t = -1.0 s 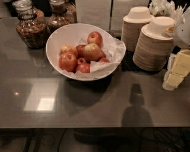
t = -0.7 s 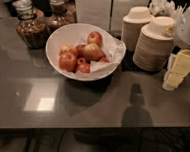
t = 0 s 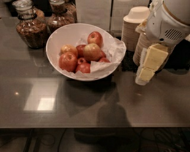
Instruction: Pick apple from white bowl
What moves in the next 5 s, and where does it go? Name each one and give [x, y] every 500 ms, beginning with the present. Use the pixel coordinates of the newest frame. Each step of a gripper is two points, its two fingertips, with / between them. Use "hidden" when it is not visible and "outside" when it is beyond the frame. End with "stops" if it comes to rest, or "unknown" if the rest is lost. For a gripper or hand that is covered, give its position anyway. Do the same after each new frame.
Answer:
robot gripper with yellow fingers: [140, 83]/[139, 74] [129, 68]/[128, 58] [126, 53]/[126, 44] [119, 50]/[119, 42] [99, 45]/[101, 37] [91, 45]/[92, 39] [84, 53]/[85, 47] [80, 60]/[82, 52] [78, 63]/[81, 54] [78, 63]/[81, 53] [80, 64]/[84, 51]

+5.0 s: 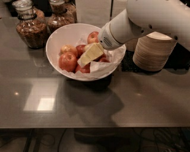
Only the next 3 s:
robot gripper with yellow fingers: [80, 64]/[84, 51] [80, 63]/[84, 50] [79, 62]/[84, 50] [79, 63]/[84, 50] [81, 60]/[84, 50] [84, 58]/[84, 49] [84, 58]/[84, 49]

